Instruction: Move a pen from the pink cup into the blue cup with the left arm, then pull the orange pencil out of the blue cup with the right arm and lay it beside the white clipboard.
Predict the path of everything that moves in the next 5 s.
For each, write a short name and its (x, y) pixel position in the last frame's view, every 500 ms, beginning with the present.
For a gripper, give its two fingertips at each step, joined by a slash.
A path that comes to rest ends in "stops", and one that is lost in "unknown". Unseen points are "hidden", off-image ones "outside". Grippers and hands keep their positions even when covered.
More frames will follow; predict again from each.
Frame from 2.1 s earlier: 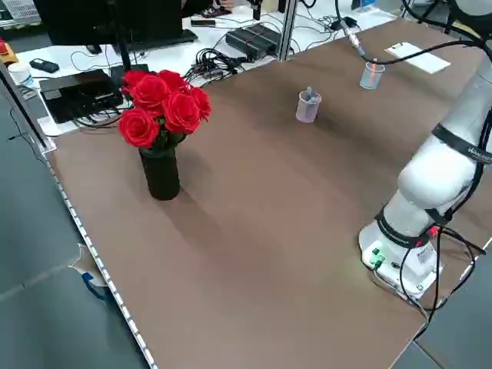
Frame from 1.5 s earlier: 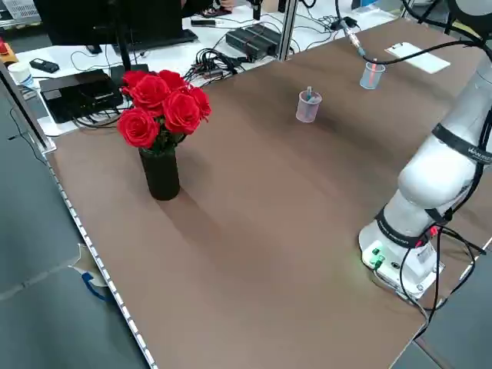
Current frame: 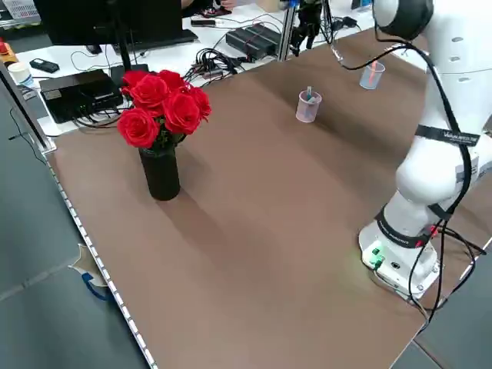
blue pen: (307, 103) (307, 103) (307, 103) (307, 103) (307, 103) (307, 103) (308, 103) (309, 101) (310, 100) (311, 88) (319, 73)
left gripper: (296, 55)/(309, 48) (302, 72)/(313, 67) (305, 82)/(315, 78) (307, 87)/(315, 84) (305, 88)/(313, 86) (305, 89)/(312, 87) (305, 89)/(311, 87) (306, 88)/(311, 86) (306, 87)/(310, 85) (307, 74)/(311, 72) (317, 57)/(321, 55)

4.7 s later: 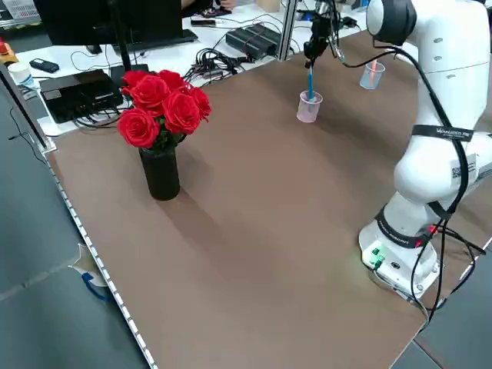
blue pen: (311, 82) (325, 66) (342, 64) (358, 61) (374, 58) (374, 66) (373, 70) (373, 73) stops
left gripper: (307, 68)/(311, 66) (323, 49)/(327, 48) (340, 46)/(344, 45) (357, 43)/(361, 42) (374, 40)/(378, 39) (372, 48)/(376, 48) (372, 52)/(376, 51) (363, 50)/(369, 48) (343, 37)/(351, 35) (322, 25)/(334, 22) (299, 14)/(315, 10)

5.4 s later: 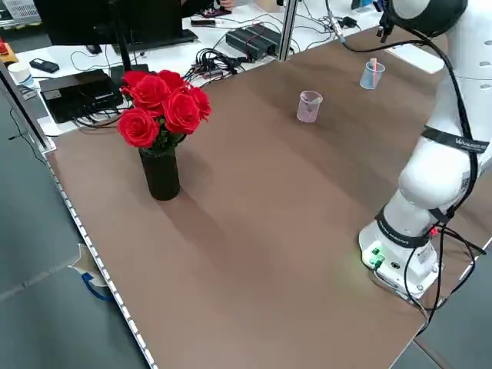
right gripper: (378, 36)/(383, 42) (376, 45)/(381, 50) (374, 53)/(379, 58) (374, 57)/(378, 61) (375, 56)/(379, 61) (376, 56)/(379, 60) (376, 56)/(379, 60) (375, 56)/(379, 60) (375, 56)/(378, 59) (376, 54)/(379, 57) (378, 52)/(380, 55)

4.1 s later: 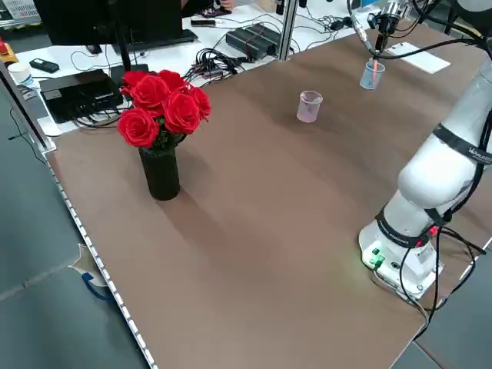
orange pencil: (375, 72) (376, 69) (377, 67) (379, 63) (384, 54) (390, 47) (401, 50) (411, 52) (411, 57) (406, 60) (401, 60)
right gripper: (375, 56)/(378, 59) (377, 54)/(379, 57) (378, 52)/(380, 54) (380, 48)/(382, 50) (385, 38)/(387, 41) (390, 32)/(393, 34) (399, 36)/(402, 38) (408, 40)/(411, 42) (405, 46)/(408, 48) (398, 49)/(401, 52) (391, 51)/(394, 53)

